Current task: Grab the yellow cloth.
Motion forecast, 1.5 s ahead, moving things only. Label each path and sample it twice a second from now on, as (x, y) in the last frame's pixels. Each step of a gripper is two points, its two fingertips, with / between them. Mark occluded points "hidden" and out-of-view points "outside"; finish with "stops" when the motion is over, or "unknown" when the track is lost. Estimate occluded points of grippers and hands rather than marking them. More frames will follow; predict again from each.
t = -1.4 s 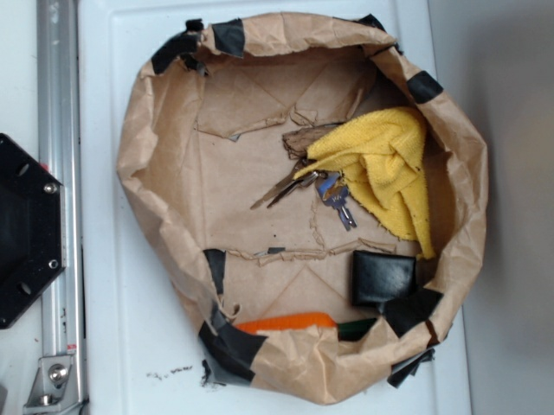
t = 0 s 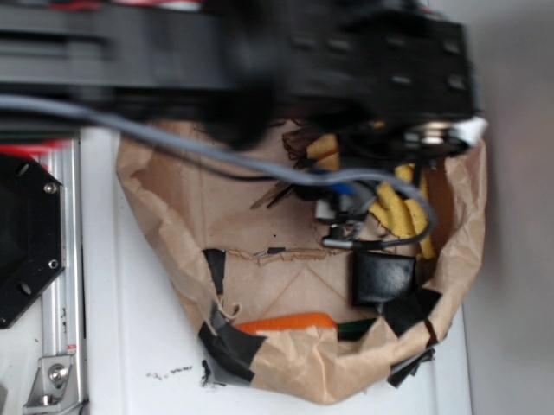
black robot gripper: (353, 201)/(364, 117) (382, 193)/(391, 130) (386, 171)/(388, 151) (368, 157)/(374, 137)

